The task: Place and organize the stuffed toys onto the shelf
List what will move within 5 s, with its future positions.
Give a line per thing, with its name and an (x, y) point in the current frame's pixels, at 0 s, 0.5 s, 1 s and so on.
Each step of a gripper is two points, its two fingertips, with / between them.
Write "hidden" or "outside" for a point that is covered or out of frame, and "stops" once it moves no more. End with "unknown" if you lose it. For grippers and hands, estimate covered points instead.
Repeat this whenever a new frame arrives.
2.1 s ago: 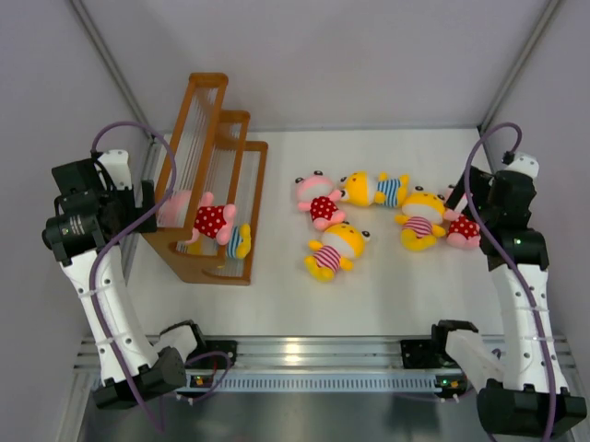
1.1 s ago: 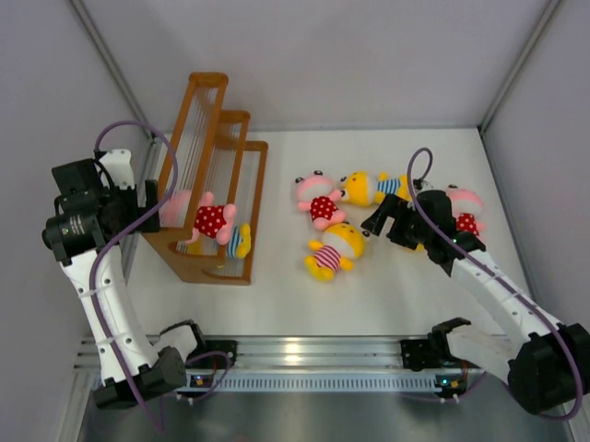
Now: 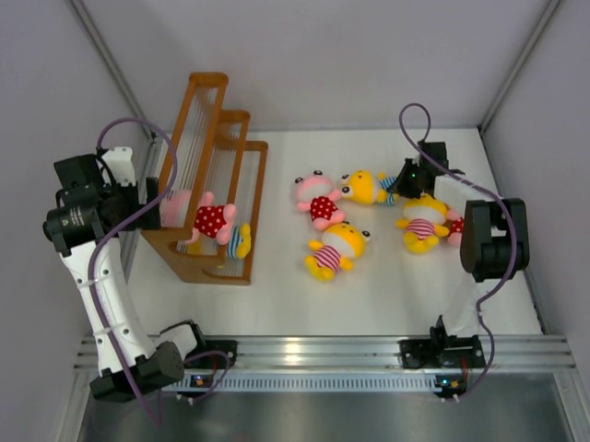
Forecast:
yellow plush with blue stripes: (373, 189) (336, 151) (293, 157) (252, 174) (239, 174) (228, 176) stops
pink plush with red polka dots: (319, 199) (319, 199) (309, 194) (297, 188) (304, 185) (311, 183) (311, 183) (310, 183) (309, 183) (302, 169) (280, 131)
robot's right gripper: (391, 191)/(392, 192) (379, 139)/(381, 140) (305, 179)/(307, 179) (269, 179)/(271, 179) (249, 184)/(251, 185) (242, 180)/(245, 181) (239, 173)/(256, 179) (303, 173)/(320, 188) (315, 189)/(328, 210) (318, 197)/(319, 198) (299, 130)/(300, 130)

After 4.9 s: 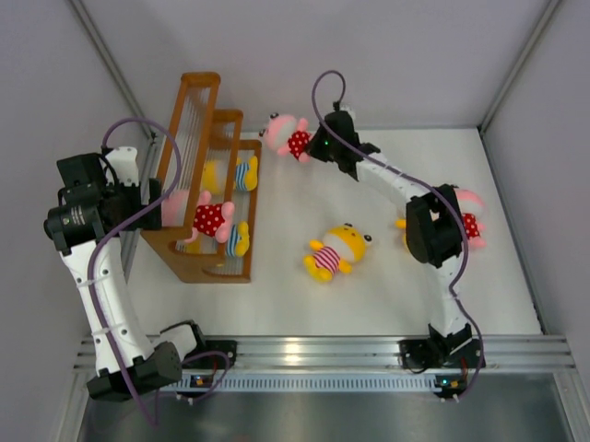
pink plush with red polka dots: (288, 136) (259, 122) (235, 147) (204, 163) (200, 167) (204, 165) stops
robot's left gripper: (118, 216)/(159, 218) (118, 216)/(159, 217) (118, 216)/(159, 217) (118, 216)/(159, 217) (118, 216)/(159, 217) (121, 214)/(162, 216) (124, 171)/(162, 175) (140, 161)/(173, 165) stops
robot's right gripper: (305, 151)/(306, 151) (280, 132)/(281, 132) (257, 155)/(257, 155) (226, 170)/(227, 170) (216, 174)/(231, 175) (242, 142)/(273, 142) (408, 182)/(443, 195) (472, 241)/(489, 270) (470, 231)/(478, 257) (471, 213)/(478, 241) (465, 227)/(466, 228)

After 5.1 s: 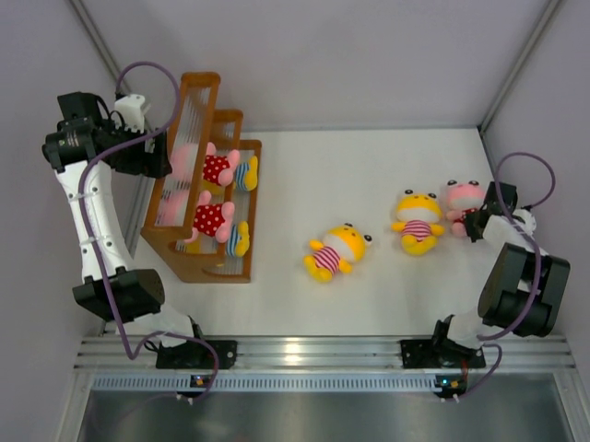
pink plush with red polka dots: (466, 207) (446, 122) (303, 74) (253, 103) (241, 126) (234, 124) (226, 122) (225, 118) (227, 118) (218, 123) (212, 125)
robot's right gripper: (469, 227)/(469, 228) (486, 99)/(486, 100) (301, 112)/(302, 112) (272, 116)/(273, 116) (262, 138)/(263, 138) (252, 140)/(256, 141) (240, 134)/(254, 138) (239, 125)/(252, 133) (243, 128)/(246, 130) (237, 134)/(240, 135) (225, 125)/(241, 132)

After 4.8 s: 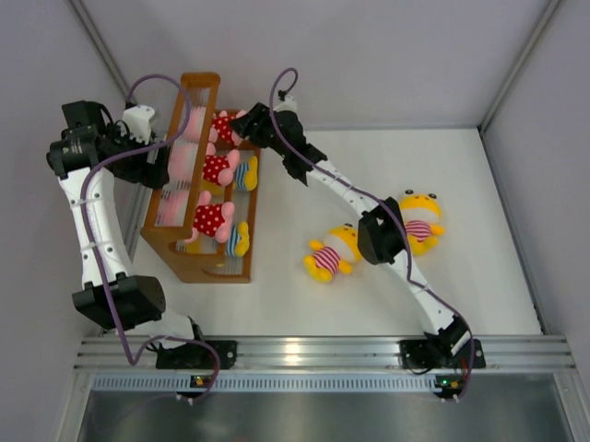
yellow plush with pink stripes: (418, 222) (418, 222) (418, 222) (418, 222) (418, 222) (418, 222) (418, 222) (418, 222) (418, 222) (418, 222) (408, 167)
robot's left gripper: (136, 168)/(169, 180) (135, 168)/(168, 180) (135, 168)/(168, 180) (135, 168)/(168, 180) (135, 168)/(168, 180) (135, 168)/(168, 179) (134, 168)/(167, 181) (136, 170)/(169, 183) (140, 174)/(173, 187) (142, 172)/(174, 183) (194, 149)/(220, 171)
robot's right gripper: (228, 126)/(241, 132) (230, 134)/(247, 141) (243, 112)/(252, 117) (258, 125)/(258, 125) (242, 129)/(242, 130) (233, 131)/(234, 133) (279, 113)/(298, 124) (387, 194)/(416, 213) (416, 241)/(437, 266) (421, 237)/(431, 251) (427, 187)/(428, 188)

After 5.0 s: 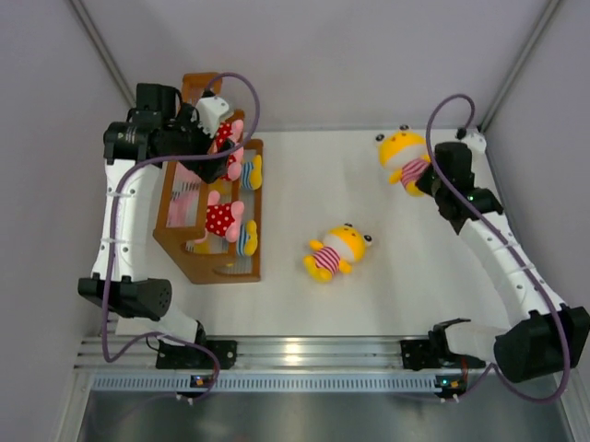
yellow plush with pink stripes: (407, 160) (284, 157) (267, 166) (248, 152) (209, 123) (190, 115) (191, 115) (192, 108) (193, 106) (196, 105) (198, 105)
robot's left gripper: (198, 148)/(225, 171) (217, 143)/(242, 169) (235, 146)/(257, 169) (241, 143)/(241, 143) (201, 120)/(201, 120) (171, 115)/(171, 115) (173, 114)/(174, 115) (159, 100)/(183, 111) (150, 91)/(183, 103) (141, 100)/(172, 110) (154, 147)/(161, 149)
robot's right gripper: (424, 177)/(425, 177) (316, 158)/(317, 158) (296, 162)/(297, 162) (284, 150)/(290, 148) (298, 127)/(316, 123) (305, 142)/(321, 138) (307, 144)/(323, 141) (306, 148)/(322, 146) (306, 154)/(322, 152) (308, 162)/(324, 160) (309, 166)/(325, 165)

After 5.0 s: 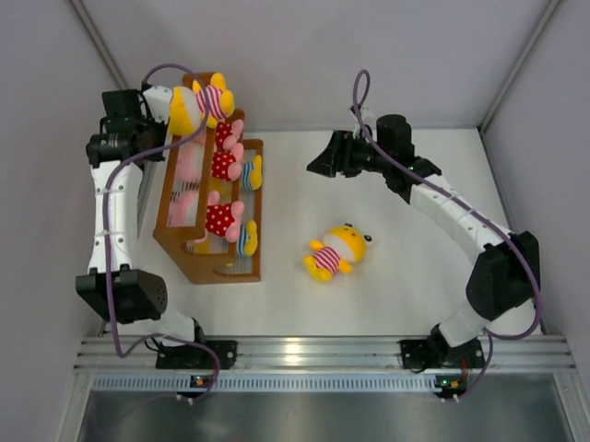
yellow plush with pink stripes: (336, 251) (336, 251) (336, 251) (334, 247) (323, 220) (303, 182) (288, 195) (270, 178) (209, 149) (189, 145) (191, 141)
robot's left gripper: (154, 147)/(161, 149) (154, 130)/(161, 131) (143, 135)/(170, 141) (136, 144)/(172, 152) (181, 161)/(210, 175) (241, 168)/(262, 194) (248, 156)/(268, 187) (261, 170)/(261, 170) (173, 143)/(173, 143) (151, 157)/(159, 158) (132, 145)/(162, 146)
robot's right gripper: (309, 166)/(325, 165) (309, 170)/(325, 168) (336, 186)/(359, 190) (352, 247)/(375, 257) (347, 235)/(347, 235) (322, 170)/(322, 169) (299, 182)/(299, 181) (290, 178)/(293, 168) (280, 181)/(296, 159) (264, 175)/(281, 164) (264, 177)/(281, 167)

